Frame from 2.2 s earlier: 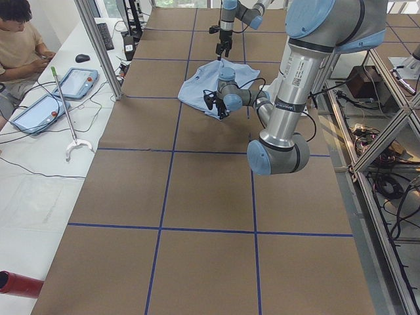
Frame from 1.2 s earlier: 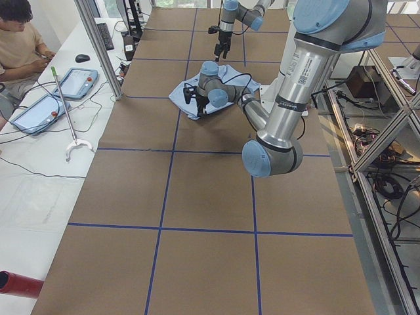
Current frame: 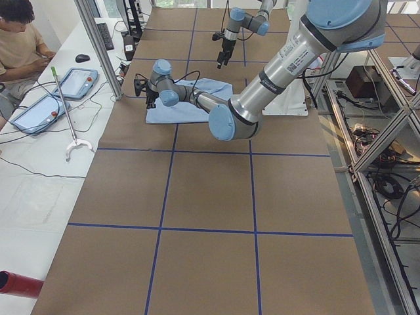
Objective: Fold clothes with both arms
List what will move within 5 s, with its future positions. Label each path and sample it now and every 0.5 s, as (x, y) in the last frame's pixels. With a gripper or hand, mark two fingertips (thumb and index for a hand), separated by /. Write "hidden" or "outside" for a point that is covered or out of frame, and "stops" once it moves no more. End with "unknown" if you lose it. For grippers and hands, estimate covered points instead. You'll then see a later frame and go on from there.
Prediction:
robot's left gripper: (149, 108)/(148, 106) (156, 109)/(155, 104) (157, 110)/(157, 105) (158, 112)/(157, 107) (159, 112)/(158, 107) (160, 113)/(159, 108) (160, 114)/(159, 109) (163, 113)/(162, 108) (190, 106)/(188, 101) (223, 114)/(220, 108) (234, 117)/(231, 111)
robot's right gripper: (219, 69)/(225, 66) (224, 81)/(229, 77) (224, 86)/(229, 81) (225, 87)/(230, 82) (226, 88)/(230, 83) (226, 88)/(229, 84) (227, 86)/(228, 85) (227, 83)/(227, 83) (228, 79)/(228, 79) stops

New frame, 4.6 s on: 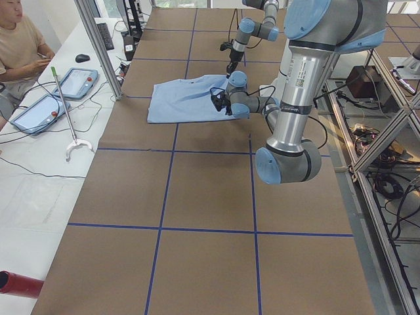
robot's left gripper: (226, 114)/(223, 108) (235, 117)/(231, 112) (238, 118)/(234, 114) (237, 117)/(237, 116) (243, 106)/(243, 106) (246, 92)/(245, 92) (217, 89)/(217, 89) (191, 100)/(191, 100) (173, 108)/(173, 108) (155, 120)/(154, 115) (151, 123)/(151, 114)
robot's right gripper: (228, 79)/(229, 79) (228, 79)/(229, 79) (228, 79)/(229, 79) (229, 78)/(229, 78) (235, 74)/(236, 74) (236, 64)/(237, 64) (214, 65)/(214, 65) (195, 69)/(195, 69) (183, 76)/(183, 76) (167, 75)/(171, 73) (164, 63)/(171, 58)

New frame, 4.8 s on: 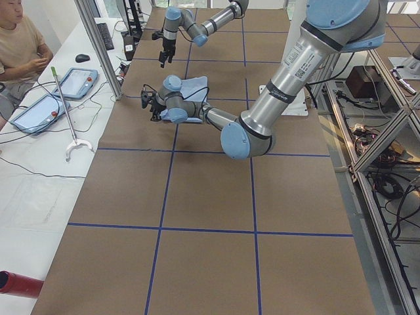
human hand on the right: (43, 56)/(41, 63) (43, 56)/(41, 63) (43, 56)/(41, 63) (43, 57)/(41, 63) (44, 57)/(41, 63) (44, 58)/(42, 63) (44, 58)/(42, 63) (44, 58)/(42, 64) (44, 58)/(42, 63) (44, 56)/(42, 60) (44, 52)/(41, 52)
robot's left gripper: (152, 121)/(152, 112) (145, 134)/(148, 126) (128, 169)/(134, 160) (128, 196)/(135, 184) (156, 204)/(165, 183) (166, 204)/(174, 182) (171, 203)/(179, 182) (175, 209)/(182, 187) (174, 204)/(182, 183) stops
robot's right gripper: (164, 68)/(170, 63) (168, 48)/(173, 44) (177, 21)/(179, 16) (187, 13)/(189, 9) (189, 14)/(191, 9) (191, 15)/(192, 10) (194, 18)/(196, 13) (195, 19)/(196, 14) (196, 18)/(197, 13) stops

